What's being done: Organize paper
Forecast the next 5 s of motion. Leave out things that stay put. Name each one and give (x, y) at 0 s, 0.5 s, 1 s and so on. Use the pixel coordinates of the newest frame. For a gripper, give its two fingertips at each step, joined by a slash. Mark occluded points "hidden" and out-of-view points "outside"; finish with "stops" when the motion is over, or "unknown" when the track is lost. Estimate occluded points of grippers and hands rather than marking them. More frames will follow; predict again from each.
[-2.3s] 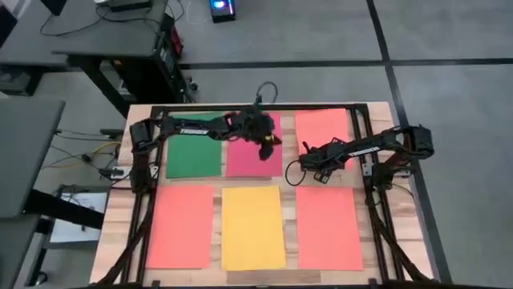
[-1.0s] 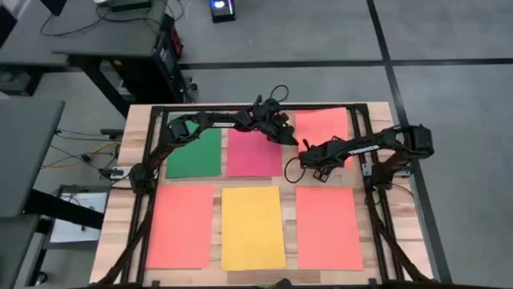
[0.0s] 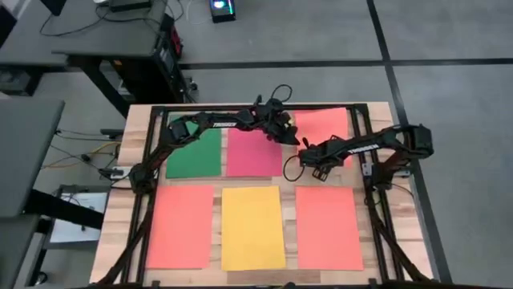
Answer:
orange paper sheet: (322, 138) (322, 138) (321, 137) (323, 137) (326, 137) (316, 134) (298, 131) (258, 128) (232, 220) (189, 266) (191, 267)
left gripper: (300, 144)/(296, 132) (301, 145)/(297, 132) (304, 147)/(300, 134) (302, 147)/(300, 141) (308, 143)/(307, 141) (305, 135)/(303, 133) (293, 125)/(291, 124) (251, 148)/(249, 146) (224, 215)/(223, 214) (215, 218)/(214, 217) (211, 236)/(210, 234)
right gripper: (297, 157)/(304, 138) (296, 156)/(303, 138) (294, 154)/(301, 136) (295, 157)/(301, 138) (312, 162)/(317, 136) (323, 160)/(329, 137) (323, 153)/(333, 142) (301, 165)/(309, 153) (288, 189)/(289, 181) (272, 210)/(271, 200) (267, 212)/(267, 201)

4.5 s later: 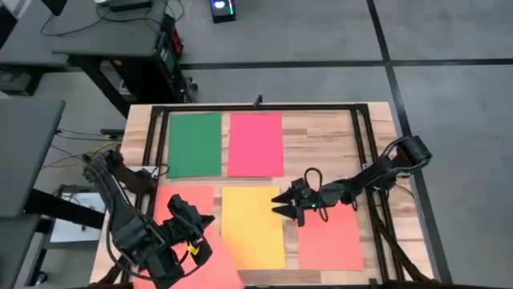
left gripper: (215, 218)/(214, 217) (211, 236)/(210, 234) (208, 253)/(207, 252) (204, 271)/(203, 269) (214, 286)/(211, 283) (207, 287)/(210, 278) (194, 287)/(203, 279) (181, 287)/(195, 282) (174, 287)/(191, 268) (167, 278)/(180, 256) (165, 266)/(175, 246)
right gripper: (272, 210)/(271, 200) (267, 212)/(267, 201) (263, 215)/(263, 203) (259, 218)/(259, 204) (256, 226)/(256, 211) (253, 258)/(249, 242) (243, 276)/(237, 264) (232, 287)/(224, 283) (231, 282)/(221, 267) (228, 276)/(219, 259) (227, 279)/(219, 261)

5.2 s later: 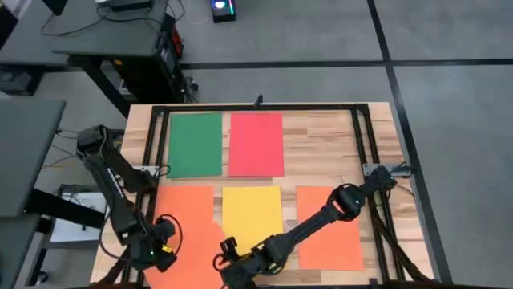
left gripper: (164, 262)/(174, 242) (168, 264)/(178, 247) (170, 266)/(180, 250) (172, 262)/(181, 247) (180, 252)/(184, 238) (193, 245)/(189, 233) (200, 235)/(206, 221) (205, 227)/(215, 211) (206, 224)/(215, 207) (206, 223)/(215, 205) (208, 221)/(218, 203)
right gripper: (226, 280)/(219, 263) (225, 283)/(219, 267) (227, 287)/(220, 271) (231, 272)/(226, 254) (241, 259)/(236, 242) (253, 240)/(250, 224) (250, 229)/(248, 217) (248, 216)/(247, 207) (247, 208)/(247, 201) (249, 210)/(250, 203) (253, 217)/(253, 209)

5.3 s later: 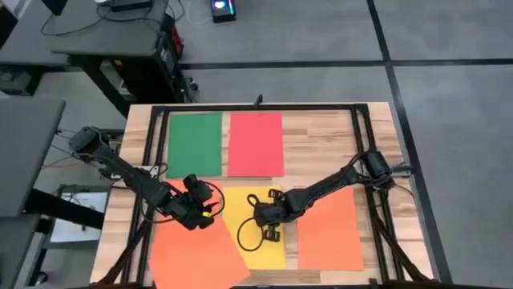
left gripper: (209, 220)/(219, 202) (209, 220)/(219, 202) (209, 220)/(219, 202) (207, 223)/(217, 209) (206, 226)/(215, 215) (205, 227)/(214, 217) (201, 233)/(208, 222) (198, 238)/(205, 227) (200, 236)/(208, 225) stops
right gripper: (256, 222)/(256, 212) (259, 221)/(259, 211) (258, 220)/(258, 210) (251, 225)/(250, 214) (242, 229)/(242, 218) (235, 229)/(235, 219) (230, 229)/(230, 218) (225, 233)/(222, 221) (225, 230)/(222, 218) (223, 225)/(221, 214) (225, 225)/(222, 214)

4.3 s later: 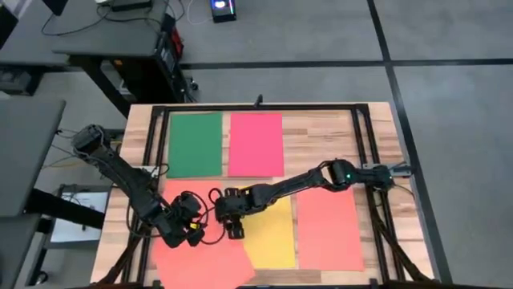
left gripper: (200, 236)/(208, 225) (200, 234)/(208, 223) (200, 233)/(208, 222) (200, 233)/(208, 222) (202, 238)/(210, 227) (211, 258)/(219, 248) (214, 277)/(222, 267) (213, 279)/(221, 269) (213, 277)/(221, 267) (213, 275)/(221, 266) (213, 272)/(221, 262)
right gripper: (223, 225)/(220, 214) (224, 225)/(222, 214) (225, 226)/(223, 214) (224, 225)/(222, 213) (226, 228)/(223, 217) (244, 264)/(238, 253) (248, 277)/(242, 267) (252, 280)/(245, 270) (249, 280)/(243, 270) stops

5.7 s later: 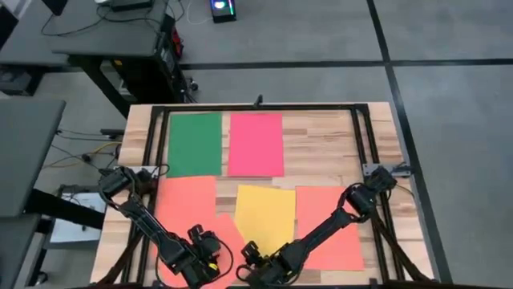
orange paper sheet: (200, 256) (201, 257) (202, 258) (201, 257) (200, 256) (195, 253) (192, 251) (186, 243) stops
left gripper: (212, 267)/(220, 256) (213, 268)/(221, 257) (213, 268)/(221, 258) (213, 268)/(221, 257) (213, 267)/(221, 257) (204, 262)/(211, 252) (195, 264)/(203, 252) (195, 266)/(204, 254) (192, 264)/(200, 252) (187, 265)/(195, 253) (181, 267)/(188, 254)
right gripper: (248, 281)/(241, 268) (245, 280)/(239, 265) (243, 278)/(238, 262) (241, 274)/(236, 257) (238, 270)/(232, 250) (238, 270)/(232, 250) (226, 262)/(220, 244) (219, 243)/(214, 226) (218, 243)/(213, 225) (217, 241)/(212, 223) (216, 238)/(212, 221)

